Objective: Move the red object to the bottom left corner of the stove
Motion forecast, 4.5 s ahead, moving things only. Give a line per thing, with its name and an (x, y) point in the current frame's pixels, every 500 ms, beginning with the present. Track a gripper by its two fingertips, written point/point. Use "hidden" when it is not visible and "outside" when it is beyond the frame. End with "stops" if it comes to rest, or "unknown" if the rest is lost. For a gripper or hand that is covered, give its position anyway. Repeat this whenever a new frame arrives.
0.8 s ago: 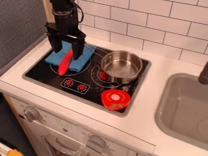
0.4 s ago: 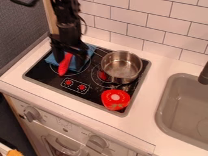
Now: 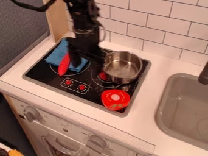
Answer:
red toy tomato half: (116, 100) (116, 100) (116, 100) (115, 99) (95, 92) (70, 82) (46, 73) (28, 71) (32, 75) (29, 78)
black robot gripper: (76, 67)/(97, 75) (92, 82)/(111, 92) (104, 91)/(122, 105) (109, 93)/(127, 108) (92, 87)/(108, 100) (69, 78)/(84, 90) (46, 69)/(59, 79) (28, 68)/(41, 79) (31, 70)/(43, 79) (32, 62)/(47, 72)

